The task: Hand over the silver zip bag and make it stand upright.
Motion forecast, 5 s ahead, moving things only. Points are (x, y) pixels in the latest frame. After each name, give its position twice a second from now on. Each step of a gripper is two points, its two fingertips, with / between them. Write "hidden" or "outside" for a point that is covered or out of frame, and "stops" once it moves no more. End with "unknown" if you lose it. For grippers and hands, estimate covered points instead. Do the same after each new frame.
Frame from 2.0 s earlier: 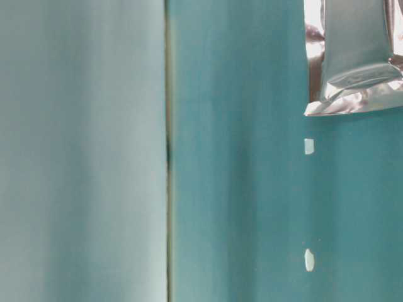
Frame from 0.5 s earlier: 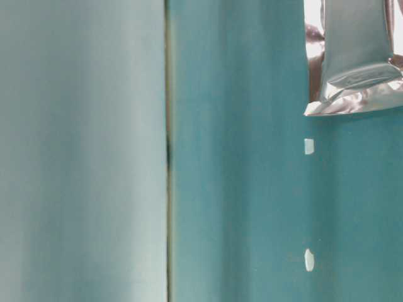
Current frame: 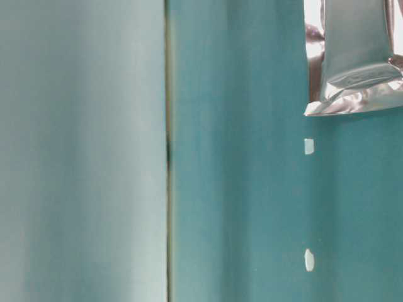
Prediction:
silver zip bag: (356, 41) (356, 41) (356, 41) (353, 40) (348, 39) (325, 25) (273, 12) (255, 13) (171, 28) (178, 58) (186, 88)

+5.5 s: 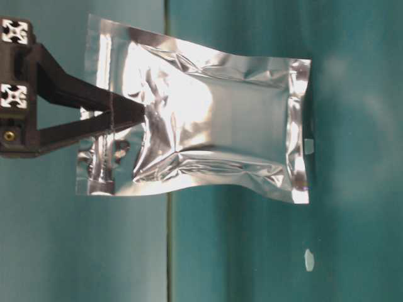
silver zip bag: (194, 118) (196, 126) stops
left gripper: (144, 113)/(143, 115) (149, 124)/(148, 126) (150, 126)/(149, 128) (150, 126)/(149, 128) (150, 126)/(149, 127) (152, 124)/(150, 126) (152, 126)/(150, 127) (152, 126)/(150, 127) (152, 129)/(151, 130) (159, 122)/(153, 125) (145, 104)/(135, 109)
right gripper: outside outside outside (195, 269)/(183, 256) (230, 224)/(216, 220) (251, 170)/(236, 174) (262, 131)/(247, 138) (270, 118)/(256, 127) (278, 121)/(268, 127) stops

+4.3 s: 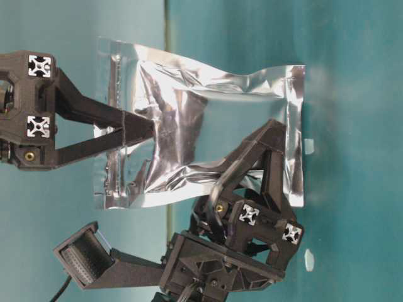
left gripper: (154, 129)/(152, 130) (166, 112)/(153, 117) (111, 91)/(104, 95) (61, 59)/(60, 63) (20, 16)/(19, 18) outside outside outside outside outside outside
right gripper: (278, 121)/(269, 126) (277, 122)/(269, 127) (278, 123)/(271, 127) (279, 124)/(272, 128) (280, 125)/(273, 128) (280, 125)/(275, 128) stops

